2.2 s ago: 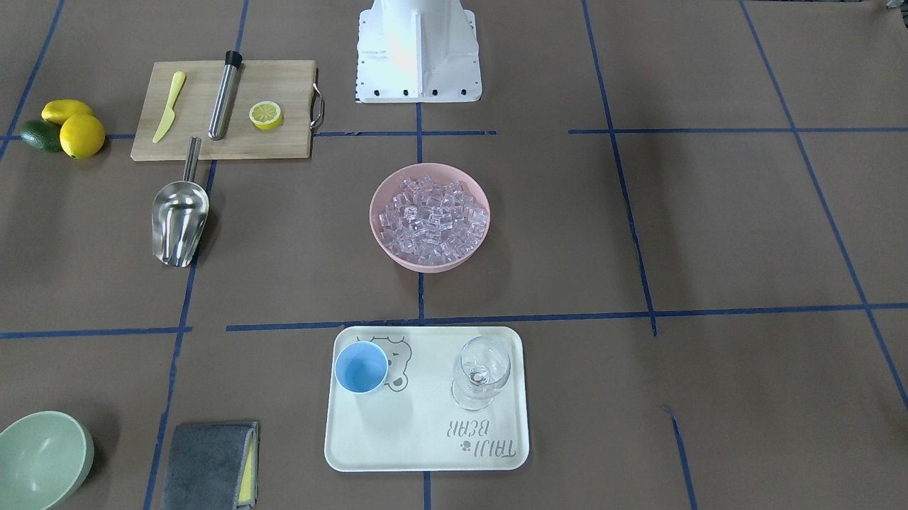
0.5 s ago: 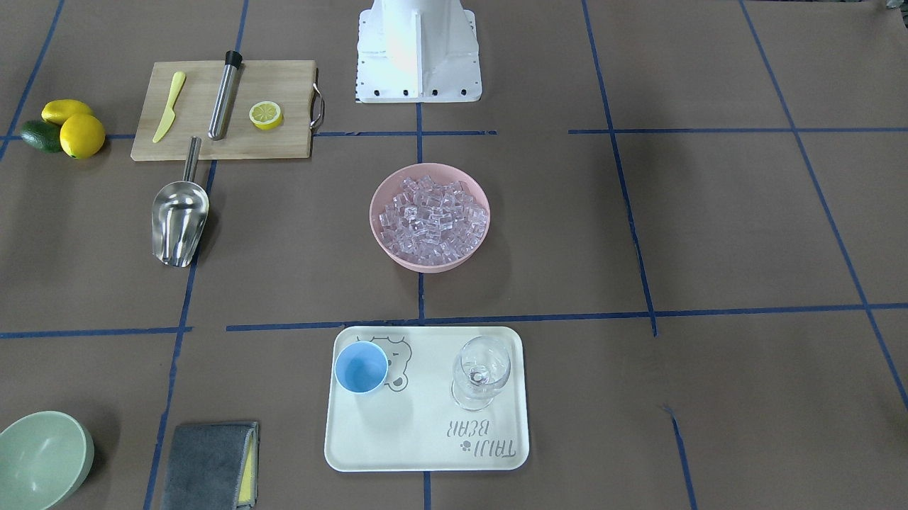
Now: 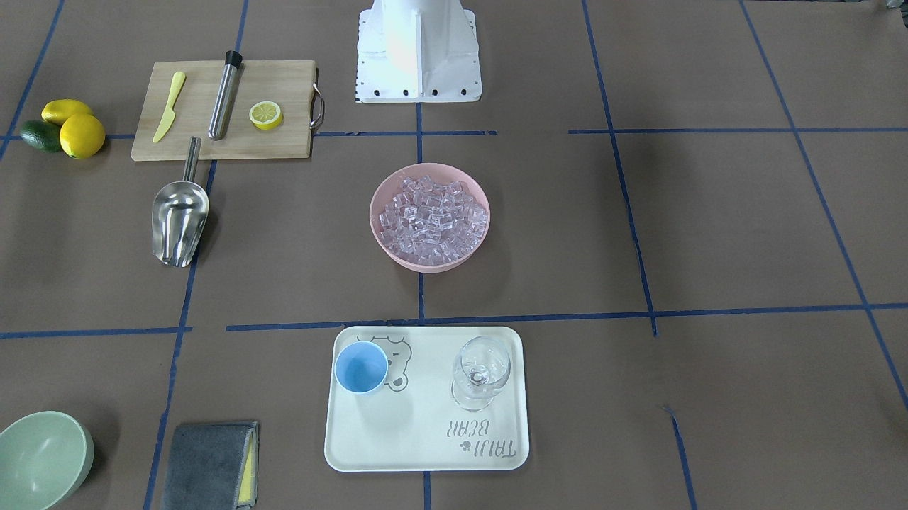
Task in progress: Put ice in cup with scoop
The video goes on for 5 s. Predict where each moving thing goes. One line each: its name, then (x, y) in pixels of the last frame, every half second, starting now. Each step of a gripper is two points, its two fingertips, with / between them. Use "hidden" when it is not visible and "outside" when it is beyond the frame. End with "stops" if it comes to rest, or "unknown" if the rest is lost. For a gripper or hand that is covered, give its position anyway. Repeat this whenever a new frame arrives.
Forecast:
robot's left gripper: outside (876, 224)/(824, 189) (730, 229)/(700, 183) (621, 242)/(604, 198) (547, 253)/(534, 212) (507, 254)/(494, 214) stops
robot's right gripper: outside outside outside outside (23, 199)/outside (66, 206)/(3, 216) (130, 171)/(76, 178) (178, 146)/(129, 150) (213, 143)/(167, 145) (211, 149)/(174, 150) (214, 153)/(189, 154)

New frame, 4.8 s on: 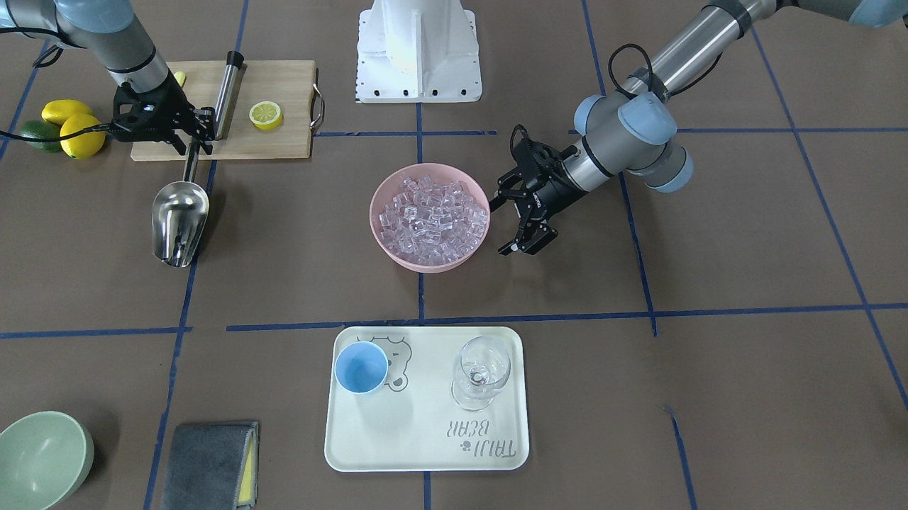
metal scoop: (180, 214) (181, 215) (181, 216) (209, 205) (243, 190) (285, 178) (332, 168) (372, 161) (377, 165) (382, 170) (390, 179)
robot's right gripper: (211, 151)/(185, 152) (213, 155)/(191, 156) (203, 156)/(192, 156) (206, 150)/(195, 151) (210, 145)/(200, 151) (256, 145)/(246, 152) (291, 111)/(282, 118) (310, 103)/(302, 110) (321, 102)/(313, 110) (324, 109)/(317, 117) (332, 116)/(324, 124)

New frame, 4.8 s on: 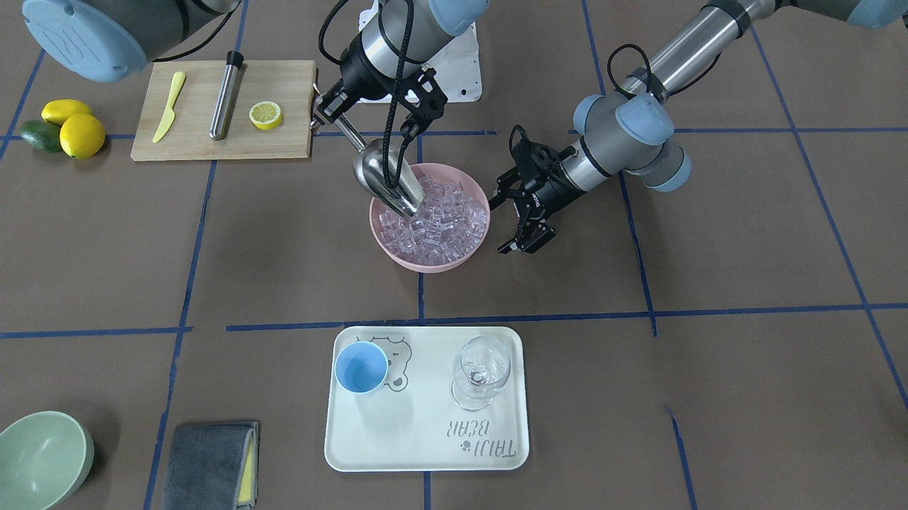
metal scoop: (384, 173) (399, 188) (407, 198) (414, 208) (422, 217) (420, 212) (414, 204) (387, 217) (352, 241) (331, 295) (327, 323)
small heap of clear ice cubes: (434, 221) (434, 221) (441, 224) (448, 228) (456, 232) (455, 227) (450, 219) (418, 238) (375, 269) (349, 325) (343, 352)
robot's right gripper: (327, 111)/(320, 119) (343, 131)/(336, 139) (355, 144)/(348, 152) (362, 166)/(355, 174) (360, 181)/(354, 189) (354, 183)/(347, 191) (346, 170)/(339, 179) (327, 163)/(318, 171) (309, 169)/(296, 176) (293, 211)/(279, 216) (288, 240)/(274, 244)

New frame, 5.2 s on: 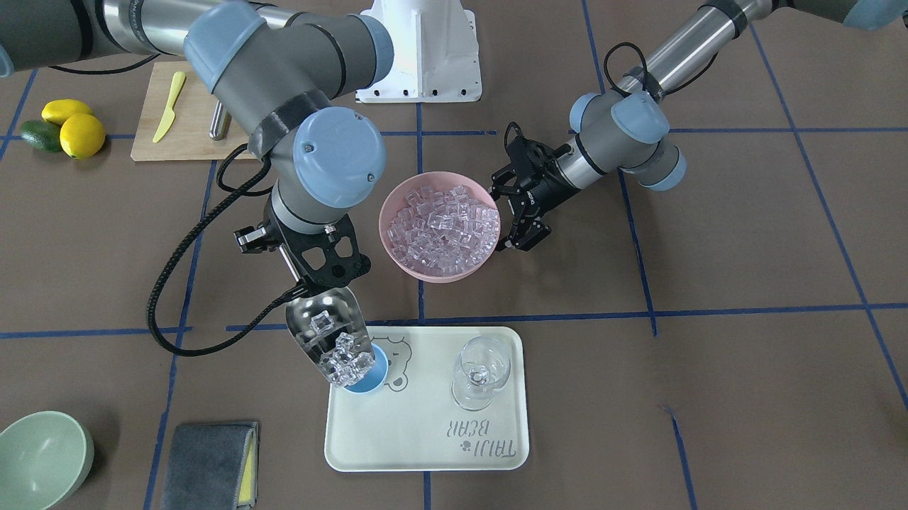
metal scoop: (328, 327) (319, 309) (310, 291) (305, 285) (300, 281) (299, 281) (297, 282) (277, 276) (231, 261) (190, 246) (155, 232)
small heap of clear ice cubes: (343, 356) (344, 350) (346, 345) (355, 357) (363, 367) stops
robot's right gripper: (285, 240)/(271, 245) (260, 224)/(248, 231) (250, 211)/(237, 217) (236, 210)/(223, 218) (219, 209)/(208, 218) (216, 210)/(204, 219) (215, 210)/(204, 219) (213, 206)/(200, 215) (187, 181)/(172, 188) (154, 149)/(137, 153) (144, 139)/(129, 140)

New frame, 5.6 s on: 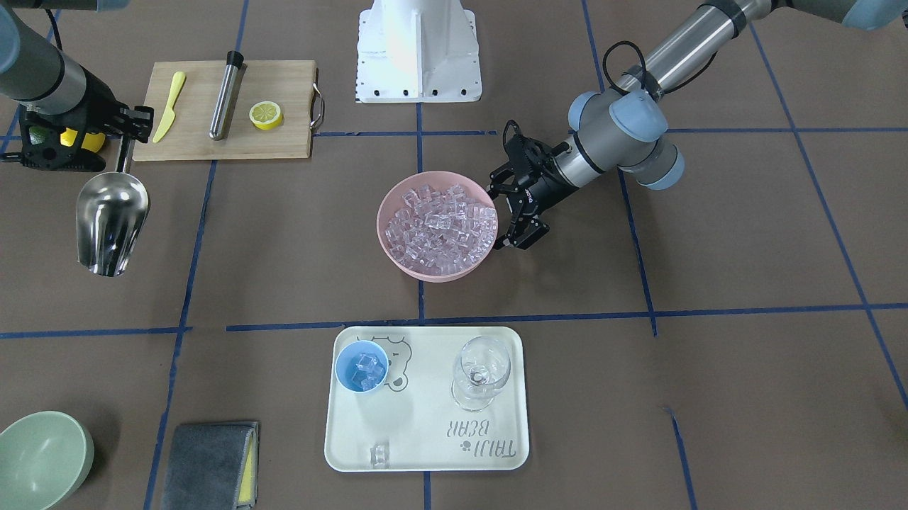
metal scoop: (112, 214) (142, 218) (169, 221) (172, 221) stops
robot's left gripper: (492, 248)/(479, 208) (492, 248)/(479, 208) (492, 248)/(479, 208) (493, 248)/(479, 208) (492, 248)/(479, 208) (494, 248)/(481, 209) (500, 251)/(486, 211) (553, 277)/(532, 236) (692, 319)/(655, 278) (886, 298)/(830, 262) outside
robot's right gripper: (146, 137)/(133, 136) (176, 141)/(164, 141) (198, 157)/(187, 156) (207, 160)/(195, 159) (217, 162)/(186, 161) (175, 188)/(123, 188) (7, 220)/outside outside outside outside outside

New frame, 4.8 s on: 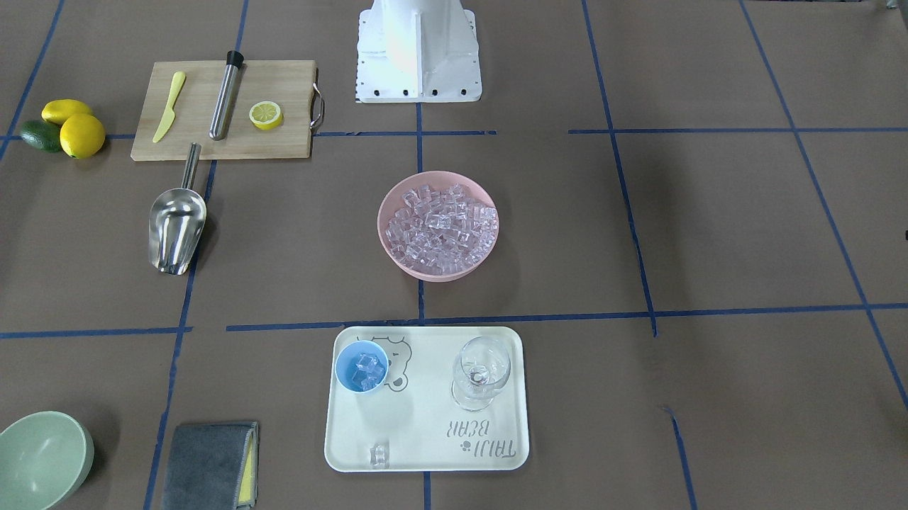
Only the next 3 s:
robot's left gripper: outside/(907, 237) outside outside outside outside stops

